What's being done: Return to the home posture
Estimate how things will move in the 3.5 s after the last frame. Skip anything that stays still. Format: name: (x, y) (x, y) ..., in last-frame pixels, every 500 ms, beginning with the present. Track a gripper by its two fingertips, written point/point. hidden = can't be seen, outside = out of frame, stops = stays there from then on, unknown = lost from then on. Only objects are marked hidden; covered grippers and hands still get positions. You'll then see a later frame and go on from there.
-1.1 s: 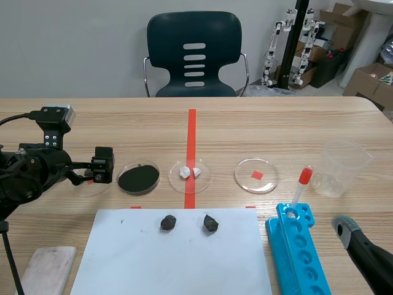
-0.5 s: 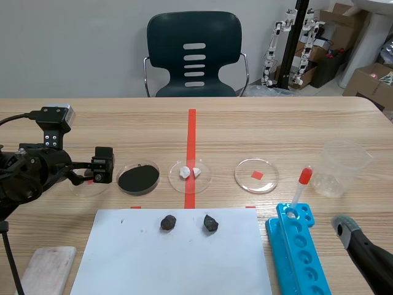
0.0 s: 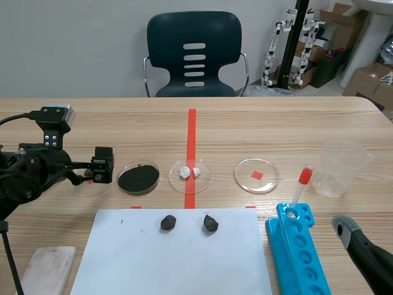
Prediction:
robot's left gripper: (65, 158)/(108, 159) (71, 154)/(113, 163) (79, 140)/(129, 167) (65, 183)/(117, 234) (56, 197)/(106, 251) stops

